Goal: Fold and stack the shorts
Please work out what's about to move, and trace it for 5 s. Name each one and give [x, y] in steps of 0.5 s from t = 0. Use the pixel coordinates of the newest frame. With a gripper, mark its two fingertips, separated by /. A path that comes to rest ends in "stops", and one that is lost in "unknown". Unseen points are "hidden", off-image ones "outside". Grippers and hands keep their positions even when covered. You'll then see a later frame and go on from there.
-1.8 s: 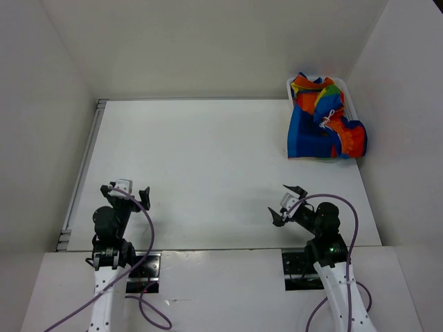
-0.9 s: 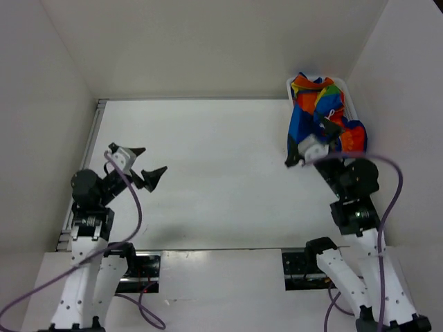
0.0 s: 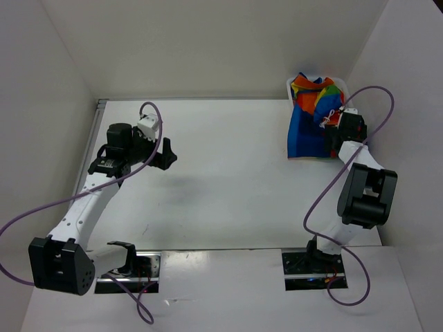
rainbow striped shorts: [323, 123] [323, 124] [325, 117] [288, 75] [234, 125] [216, 158] [216, 159] [216, 159] [217, 170] [221, 173] [223, 170]
robot's left gripper: [158, 149]/[177, 157] [158, 149]/[176, 157] [158, 149]/[177, 157] [148, 137]/[169, 145] [126, 135]/[151, 141] [130, 139]/[153, 146] [108, 150]/[133, 153] [108, 154]/[132, 156] [128, 152]/[149, 154] [160, 165]/[178, 171] [162, 157]/[180, 161]
robot's right gripper: [334, 147]/[357, 148] [345, 149]/[346, 149] [344, 113]/[344, 113] [294, 23]/[294, 23] [244, 105]/[261, 96] [252, 133]/[270, 123] [202, 193]/[204, 169] [199, 203]/[199, 183] [213, 194]/[213, 194] [233, 201]/[233, 201] [242, 191]/[242, 191]

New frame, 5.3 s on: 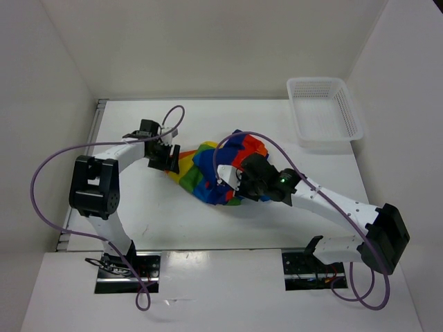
rainbow striped shorts: [222, 170] [220, 162] [212, 130] [207, 132] [230, 141] [235, 189] [237, 179] [237, 179] [239, 177] [239, 173] [231, 154]
robot's left gripper: [166, 170]/[179, 172] [173, 171]/[173, 171] [146, 109]/[146, 109] [104, 74]/[104, 74] [44, 29]/[44, 29] [163, 119]/[163, 119] [201, 158]/[211, 166] [220, 197]/[231, 213] [229, 200]/[238, 218] [230, 199]/[230, 199] [159, 93]/[180, 98]
robot's right gripper: [242, 191]/[242, 191] [246, 174]/[246, 174] [234, 107]/[234, 107] [239, 81]/[239, 81] [250, 62]/[250, 62] [225, 126]/[226, 125] [240, 112]/[262, 104] [261, 147]/[281, 137] [282, 146]/[305, 138] [281, 153]/[304, 145] [277, 156]/[299, 148]

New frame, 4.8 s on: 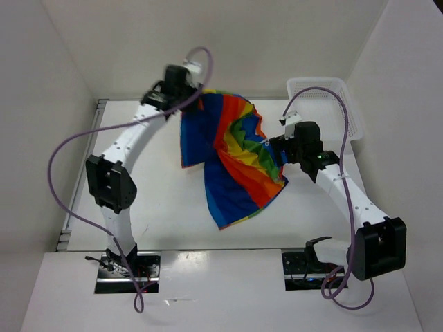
rainbow striped shorts: [233, 154] [229, 154] [229, 154] [229, 154] [226, 153] [222, 154] [206, 123] [205, 111] [213, 150] [212, 149] [213, 146]
robot's left gripper: [186, 103]/[199, 108] [210, 173]/[224, 189] [210, 208]/[220, 228] [214, 217]/[214, 217] [195, 212]/[195, 212] [182, 209]/[182, 209] [168, 184]/[168, 184] [136, 102]/[136, 102] [146, 187]/[146, 187] [160, 135]/[160, 135] [187, 100]/[187, 100]
robot's right gripper: [278, 155]/[300, 147] [277, 157]/[298, 149] [279, 164]/[300, 157] [283, 157]/[303, 155] [272, 166]/[289, 169] [270, 169]/[284, 174] [267, 159]/[267, 159] [266, 117]/[266, 117] [270, 178]/[270, 178] [267, 171]/[269, 170] [267, 150]/[285, 139]

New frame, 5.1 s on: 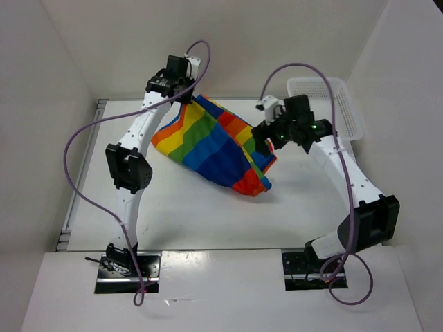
rainbow striped shorts: [213, 146] [211, 143] [211, 143] [212, 141] [215, 129] [223, 131] [223, 131] [220, 130] [214, 136] [209, 151] [208, 167]
robot's left gripper: [188, 99]/[188, 99] [182, 97]/[182, 97] [183, 97]/[183, 97] [183, 93]/[183, 93] [186, 69]/[186, 69] [189, 97]/[192, 97] [167, 92]/[183, 95] [159, 122]/[177, 124] [174, 141]/[174, 141] [158, 175]/[158, 175] [155, 131]/[167, 133]
robot's right gripper: [257, 149]/[273, 135] [251, 168]/[262, 151] [259, 165]/[272, 153] [260, 161]/[260, 161] [268, 144]/[268, 144] [271, 134]/[272, 134] [265, 116]/[283, 110] [244, 156]/[249, 151] [247, 165]/[249, 163] [249, 188]/[249, 188] [249, 145]/[259, 139]

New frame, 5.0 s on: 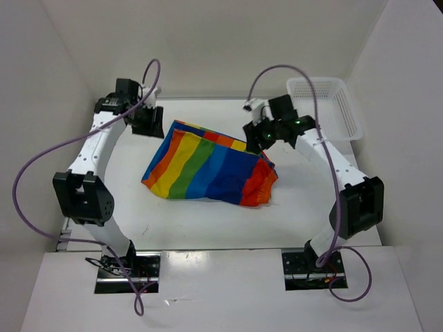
rainbow striped shorts: [208, 167] [208, 167] [207, 163] [204, 150] [204, 143] [206, 145] [205, 145] [203, 149] [213, 173] [215, 176] [215, 176]
robot's left gripper: [153, 136]/[165, 138] [174, 134]/[186, 136] [184, 132]/[184, 132] [179, 106]/[179, 106] [175, 102]/[177, 103] [157, 108]/[172, 111] [155, 137]/[171, 138] [162, 148]/[162, 148] [161, 181]/[165, 181] [157, 142]/[170, 144] [174, 152]/[179, 153]
robot's right gripper: [246, 150]/[255, 143] [269, 158]/[283, 156] [269, 171]/[282, 167] [266, 169]/[266, 169] [264, 150]/[268, 149] [265, 122]/[282, 119] [251, 169]/[267, 173] [252, 172]/[252, 172] [272, 191]/[281, 186] [269, 156]/[285, 142] [264, 158]/[279, 147]

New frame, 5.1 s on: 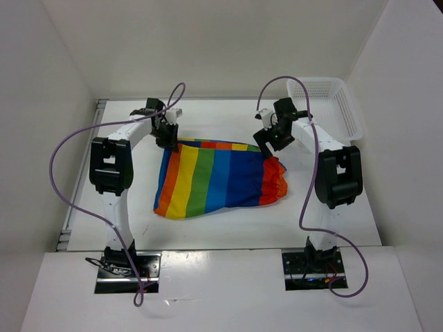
rainbow striped shorts: [215, 176] [215, 176] [211, 167] [209, 161] [207, 159] [205, 157] [202, 157] [200, 155] [200, 153] [203, 152] [207, 151]
robot's left gripper: [177, 151]/[179, 151] [178, 146]/[178, 146] [176, 126]/[176, 126] [169, 124]/[169, 124] [166, 138]/[166, 138] [165, 135]/[165, 135] [163, 129]/[163, 129] [157, 127]/[157, 127] [153, 131]/[154, 131] [145, 137]/[159, 138] [156, 149]/[164, 149]
robot's right gripper: [264, 157]/[279, 147] [266, 157]/[277, 148] [268, 158]/[268, 158] [262, 135]/[262, 135] [257, 131]/[272, 127] [257, 156]/[273, 160] [254, 163]/[270, 171] [261, 171]/[261, 171] [263, 159]/[263, 159] [264, 153]/[264, 153] [270, 145]/[270, 145]

